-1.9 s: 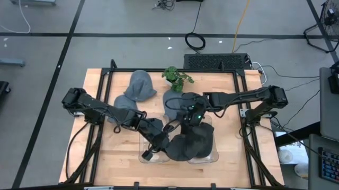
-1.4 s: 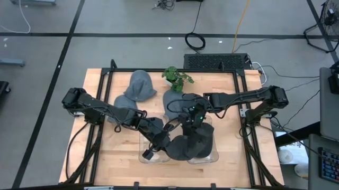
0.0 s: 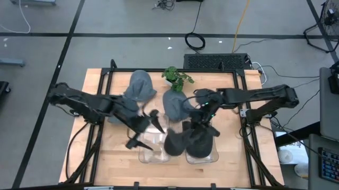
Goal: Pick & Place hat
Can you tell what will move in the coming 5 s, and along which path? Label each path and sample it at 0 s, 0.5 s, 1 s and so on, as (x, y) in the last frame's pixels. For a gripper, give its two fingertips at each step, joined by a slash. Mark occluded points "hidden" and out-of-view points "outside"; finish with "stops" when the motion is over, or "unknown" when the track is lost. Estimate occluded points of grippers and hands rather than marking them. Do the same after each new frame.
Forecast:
black baseball cap: (186, 140) (198, 131) (201, 137) (201, 138) (201, 140) (200, 141) (199, 141) stops
robot's left gripper: (164, 133)/(153, 149) (147, 111)/(139, 130) (144, 103)/(138, 121) stops
robot's right gripper: (190, 138)/(190, 138) (207, 134)/(207, 133) (210, 146)/(210, 146) (208, 148)/(208, 148) (211, 153)/(211, 153) (204, 151)/(204, 151) (197, 140)/(197, 140) (195, 133)/(194, 129) (192, 129)/(191, 119) (197, 143)/(197, 143) (199, 138)/(199, 138)

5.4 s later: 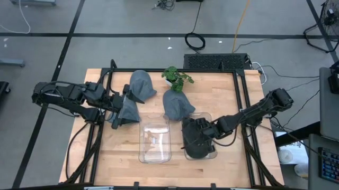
blue-gray baseball cap: (177, 105) (177, 105) (177, 105) (177, 105) (177, 105) (177, 106) (177, 107) (177, 102) (181, 97) (190, 125) (195, 149)
robot's right gripper: (201, 138)/(201, 138) (199, 140)/(199, 140) (195, 133)/(195, 133) (183, 105)/(183, 100) (179, 102)/(180, 93) (177, 108)/(178, 99) (178, 105)/(178, 103) (179, 99)/(179, 99) (188, 94)/(188, 94) (197, 117)/(197, 117) (201, 139)/(201, 139)

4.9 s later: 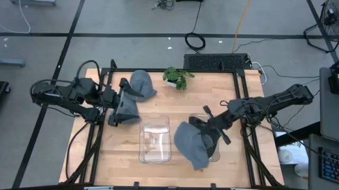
blue-gray baseball cap: (193, 145) (199, 158) (201, 161) (200, 161) (200, 161) (202, 162) (203, 163) (204, 163) (204, 162) (198, 151) (183, 124)
robot's left gripper: (145, 97)/(140, 117) (172, 116)/(166, 134) (184, 128)/(179, 144) (187, 136)/(183, 152) (195, 127)/(190, 144) (194, 130)/(188, 148) (195, 146)/(190, 156) (195, 151)/(191, 159) (194, 154)/(193, 155) (183, 148)/(183, 148) (171, 126)/(171, 126)
robot's right gripper: (199, 134)/(199, 134) (205, 149)/(205, 149) (205, 151)/(205, 151) (205, 151)/(205, 151) (205, 151)/(205, 151) (205, 151)/(205, 151) (205, 151)/(205, 151) (205, 151)/(205, 151) (205, 151)/(205, 151) (197, 137)/(197, 136) (196, 117)/(196, 113)

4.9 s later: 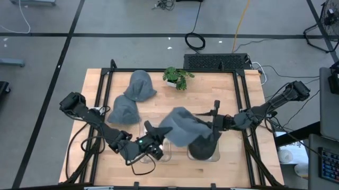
blue-gray baseball cap: (184, 126) (176, 111) (172, 100) (172, 104) (173, 108) (173, 109) (172, 107) (174, 105) (175, 107) stops
robot's left gripper: (172, 128)/(172, 129) (167, 118)/(167, 118) (167, 105)/(167, 105) (168, 113)/(168, 113) stops
robot's right gripper: (195, 120)/(196, 115) (196, 105)/(199, 100) (195, 85)/(197, 82) (188, 95)/(186, 91) (183, 106)/(178, 101) (194, 109)/(186, 104) (201, 111)/(191, 105) (195, 96)/(189, 93) (192, 92)/(188, 89) (187, 108)/(181, 106) (187, 116)/(180, 113)

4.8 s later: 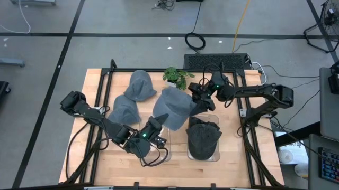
blue-gray baseball cap: (174, 108) (176, 108) (178, 107) (173, 108) (169, 109) (162, 129) (157, 146) (158, 147) (160, 148) (159, 140) (159, 138)
clear plastic bin: (155, 138) (155, 138) (155, 138) (155, 138) (155, 138) (155, 140) (155, 142) (156, 142) (159, 145) (156, 144) (156, 144)
robot's left gripper: (168, 114)/(168, 114) (168, 114)/(168, 114) (166, 106)/(170, 113) (163, 123)/(162, 141) (147, 109)/(145, 129) (145, 106)/(143, 127) stops
robot's right gripper: (190, 116)/(181, 113) (182, 110)/(181, 110) (183, 108)/(183, 108) (181, 105)/(181, 105) (172, 113)/(172, 113) (165, 133)/(165, 133) (161, 152)/(161, 152) (161, 153)/(161, 153) (162, 152)/(162, 152) (158, 146)/(157, 145) (158, 146)/(153, 138)

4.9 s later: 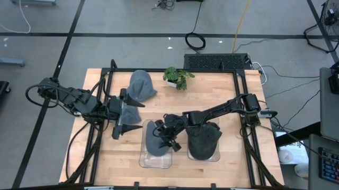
blue-gray baseball cap: (159, 138) (158, 139) (158, 139) (158, 140) (157, 140) (156, 140) (152, 140) stops
robot's right gripper: (158, 147)/(154, 141) (159, 144)/(154, 133) (177, 149)/(173, 141) (174, 142)/(174, 142) (166, 137)/(166, 137) (166, 137)/(166, 137) (157, 136)/(157, 136) (157, 132)/(157, 132) (156, 138)/(156, 138) (153, 136)/(153, 136) (154, 141)/(154, 141)

